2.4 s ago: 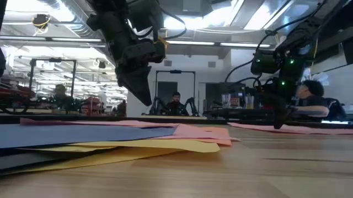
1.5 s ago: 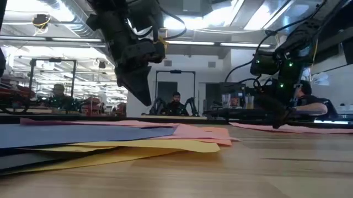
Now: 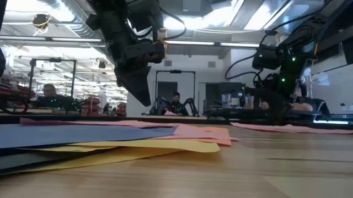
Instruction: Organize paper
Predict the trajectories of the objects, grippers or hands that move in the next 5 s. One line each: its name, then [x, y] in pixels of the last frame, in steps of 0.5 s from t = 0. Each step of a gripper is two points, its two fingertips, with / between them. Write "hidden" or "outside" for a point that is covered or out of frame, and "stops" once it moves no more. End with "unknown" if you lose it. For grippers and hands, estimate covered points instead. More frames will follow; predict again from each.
pink paper sheet: [99, 123] [99, 123] [99, 123] [99, 123] [99, 123] [99, 123] [98, 118] [116, 109] [128, 105] [129, 104] [131, 99]
left gripper: [146, 107]/[150, 105] [136, 107]/[139, 105] [96, 107]/[100, 105] [46, 111]/[51, 109] [23, 123]/[29, 121] [21, 125]/[26, 123] [54, 108]/[58, 107] [116, 80]/[119, 79] [144, 70]/[148, 68] [147, 70]/[151, 68] [148, 61]/[151, 59]
right gripper: [274, 125]/[278, 125] [242, 93]/[246, 95] [222, 68]/[224, 71] [218, 62]/[221, 65] [218, 62]/[221, 65] [218, 62]/[221, 65] [224, 66]/[227, 69] [220, 59]/[223, 63] [184, 64]/[188, 68] [164, 81]/[168, 84] [163, 77]/[166, 80]

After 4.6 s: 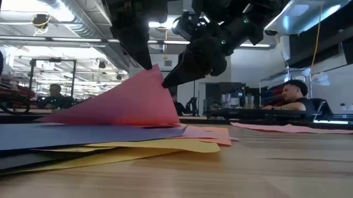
pink paper sheet: [130, 104] [132, 98] [146, 80] [190, 71] [229, 70] [257, 69] [286, 63] [313, 74] [324, 92] [327, 105] [318, 110]
pink paper sheet: [290, 129] [290, 129] [290, 129] [290, 129] [290, 129] [290, 129] [290, 129] [290, 129] [290, 129] [289, 129] [279, 128]
left gripper: [148, 70]/[151, 68] [149, 58]/[152, 56] outside outside [136, 12]/[138, 10] [135, 12]/[138, 10] [132, 12]/[137, 10] [132, 12]/[137, 10] [134, 14]/[138, 12] [136, 18]/[140, 16] [139, 24]/[143, 22]
right gripper: [162, 84]/[165, 87] [163, 75]/[166, 78] [177, 40]/[180, 43] [215, 22]/[217, 25] [242, 22]/[244, 24] [257, 21]/[260, 23] [268, 10]/[270, 12] [289, 22]/[292, 23] [309, 44]/[312, 45] [321, 61]/[324, 61] [310, 72]/[313, 72]

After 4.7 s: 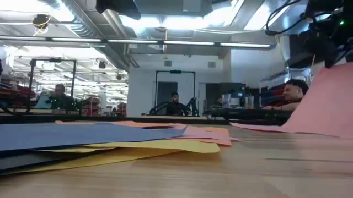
pink paper sheet: [328, 110] [311, 110] [302, 110] [294, 111] [285, 112] [278, 113] [273, 113] [273, 115] [274, 115] [274, 115] [267, 120]
pink paper sheet: [288, 129] [272, 128] [268, 128] [266, 128] stops
left gripper: [137, 20]/[141, 18] [140, 28]/[143, 25] [141, 29]/[144, 27] [141, 30]/[144, 27] [142, 33]/[146, 30] [145, 37]/[148, 34] [146, 41]/[149, 39] [144, 42]/[148, 40] [142, 44]/[146, 41] [140, 46]/[143, 43] [139, 46]/[143, 43]
right gripper: [326, 67]/[329, 68] [300, 75]/[303, 75] [287, 79]/[290, 79] [278, 82]/[281, 82] [267, 82]/[270, 83] [260, 86]/[263, 87] [256, 88]/[259, 89] [261, 94]/[264, 95] [263, 93]/[266, 94] [264, 93]/[268, 93] [257, 96]/[268, 98]

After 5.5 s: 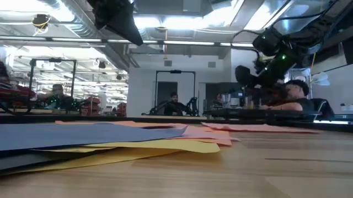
left gripper: [139, 46]/[143, 43] [136, 53]/[140, 51] stops
right gripper: [247, 101]/[263, 105] [218, 75]/[222, 77] [197, 93]/[200, 95] [197, 103]/[200, 104] [198, 114]/[201, 115] [200, 123]/[203, 123] [199, 123]/[202, 124] [198, 124]/[200, 125] [198, 121]/[201, 121] [197, 115]/[200, 115] [198, 119]/[201, 120]

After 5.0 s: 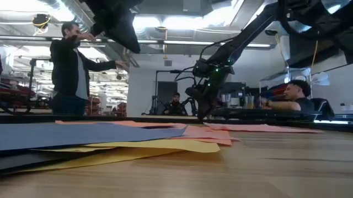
pink paper sheet: [258, 128] [258, 128] [258, 128] [259, 128] [260, 128] [261, 128] [261, 128] [261, 128] [265, 128] [272, 128] [274, 128]
pink paper sheet: [264, 128] [264, 128] [264, 128] [264, 128] [264, 128] [264, 128] [264, 128] [264, 128] [268, 128] [277, 129] [280, 129]
left gripper: [136, 53]/[140, 51] [136, 53]/[140, 51] [127, 68]/[132, 65] stops
right gripper: [198, 119]/[201, 120] [198, 123]/[201, 124] [200, 124]/[202, 124] [201, 122]/[204, 122] [202, 119]/[205, 120] [203, 118]/[206, 119] [204, 122]/[207, 122] [204, 126]/[208, 126] [210, 127]/[214, 127] [218, 127]/[222, 127] [221, 128]/[225, 128]

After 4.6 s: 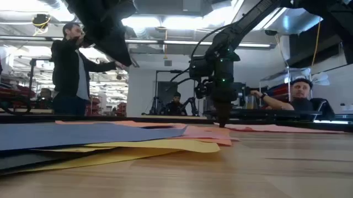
left gripper: [127, 67]/[132, 64] [127, 67]/[132, 64] [127, 67]/[132, 64] [127, 67]/[132, 64] [134, 64]/[138, 61] [148, 54]/[152, 50] [165, 42]/[168, 38] [150, 54]/[153, 50] [145, 63]/[147, 60] [142, 71]/[145, 67] [140, 75]/[142, 71]
right gripper: [220, 128]/[224, 128] [222, 128]/[226, 128] [226, 128]/[229, 128] [221, 124]/[225, 124] [221, 117]/[224, 117] [232, 110]/[235, 111] [243, 110]/[247, 111] [238, 106]/[241, 107] [237, 104]/[240, 106] [224, 100]/[227, 101] [215, 106]/[219, 108]

